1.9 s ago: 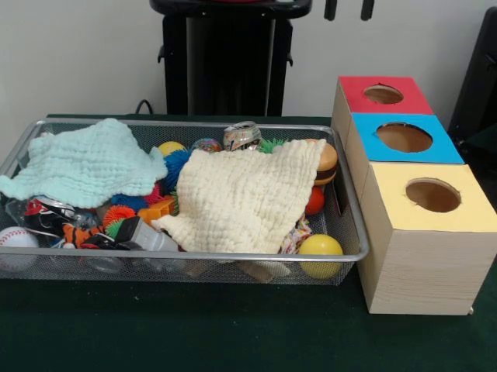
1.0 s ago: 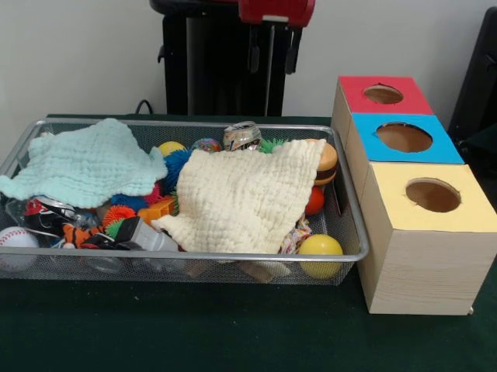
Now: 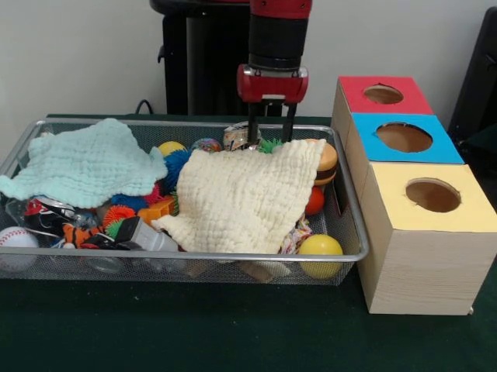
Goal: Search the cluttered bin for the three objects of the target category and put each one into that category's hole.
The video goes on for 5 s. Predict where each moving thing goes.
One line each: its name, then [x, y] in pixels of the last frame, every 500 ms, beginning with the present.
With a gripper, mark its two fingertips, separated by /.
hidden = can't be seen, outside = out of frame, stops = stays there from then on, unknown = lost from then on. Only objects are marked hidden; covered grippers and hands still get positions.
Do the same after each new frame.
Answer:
cream cloth: [242, 198] [242, 198] [242, 198] [242, 198] [242, 198] [242, 198] [242, 198] [242, 201] [243, 215] [241, 220] [222, 206]
robot gripper: [252, 143]/[286, 144] [232, 151]/[266, 152] [225, 155]/[259, 155] [223, 142]/[258, 144] [219, 129]/[256, 131] [220, 143]/[257, 145] [221, 163]/[258, 164] [222, 187]/[258, 186] [225, 216]/[257, 215] [228, 224]/[246, 222] [200, 195]/[217, 191]

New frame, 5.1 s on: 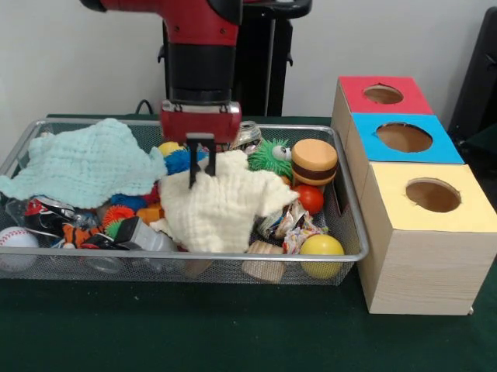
cream cloth: [217, 202] [149, 174] [152, 176] [140, 173] [109, 172] [99, 190] [89, 195] stops
robot gripper: [193, 188]/[210, 184] [137, 141]/[156, 137] [136, 143]/[154, 138] [123, 140]/[142, 135] [92, 132]/[115, 128] [68, 135]/[114, 134] [102, 136]/[148, 134] [180, 116]/[224, 115] [223, 131]/[262, 128] [234, 149]/[270, 145] [216, 157]/[250, 153]

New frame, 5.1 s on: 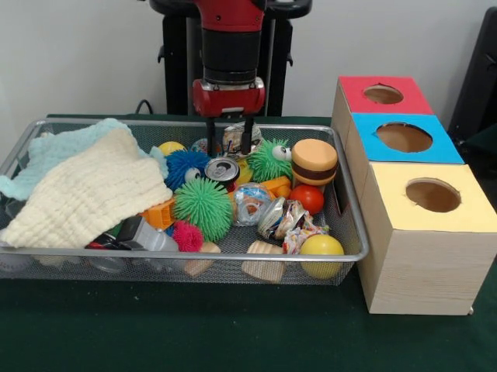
crushed clear plastic bottle with blue label: [252, 205] [252, 205] [252, 205] [252, 205] [252, 205] [252, 205] [252, 205] [252, 205] [251, 205] [251, 208] [245, 214]
robot gripper: [212, 157]/[245, 153] [202, 150]/[238, 150] [210, 148]/[247, 149] [227, 158]/[263, 157] [245, 172]/[280, 170] [237, 172]/[271, 171] [231, 172]/[265, 172] [230, 177]/[264, 176] [229, 187]/[264, 186] [232, 192]/[267, 191] [234, 193]/[269, 193]

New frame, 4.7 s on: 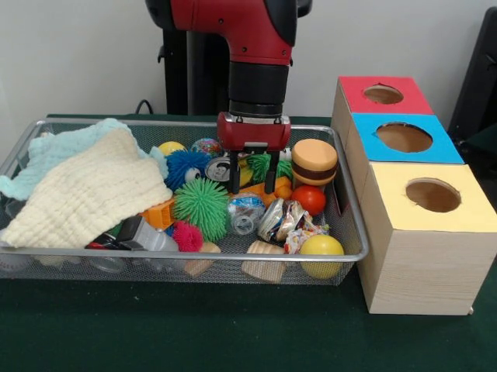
robot gripper: [234, 193]/[269, 193] [234, 193]/[269, 192] [233, 190]/[269, 191] [202, 181]/[241, 186] [172, 174]/[213, 182] [166, 175]/[206, 184] [206, 177]/[243, 187] [221, 174]/[254, 184] [211, 175]/[244, 186] [210, 176]/[242, 187] [223, 177]/[251, 188]

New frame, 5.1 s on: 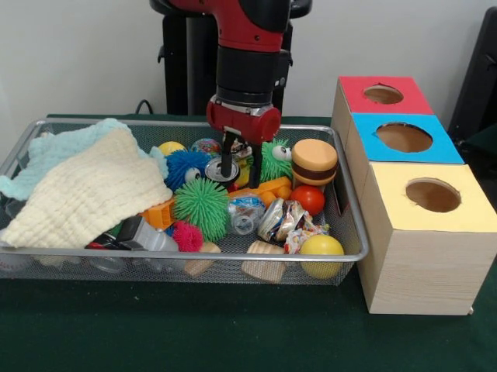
robot gripper: [226, 177]/[254, 188] [238, 181]/[264, 192] [241, 184]/[267, 195] [238, 185]/[262, 197] [236, 186]/[259, 198] [237, 185]/[261, 198] [244, 183]/[270, 194] [246, 181]/[273, 192] [241, 181]/[267, 191] [233, 181]/[258, 192] [229, 183]/[254, 194]

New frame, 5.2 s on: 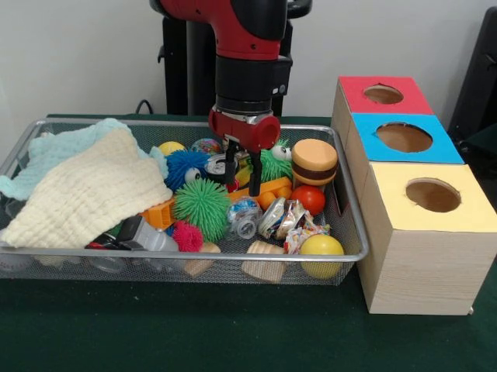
robot gripper: [229, 184]/[254, 195] [230, 184]/[254, 196] [230, 184]/[255, 195] [230, 186]/[256, 198] [229, 192]/[254, 203] [226, 197]/[252, 209] [227, 199]/[253, 211] [231, 199]/[257, 211] [232, 199]/[259, 212] [234, 200]/[261, 212] [237, 201]/[264, 213]

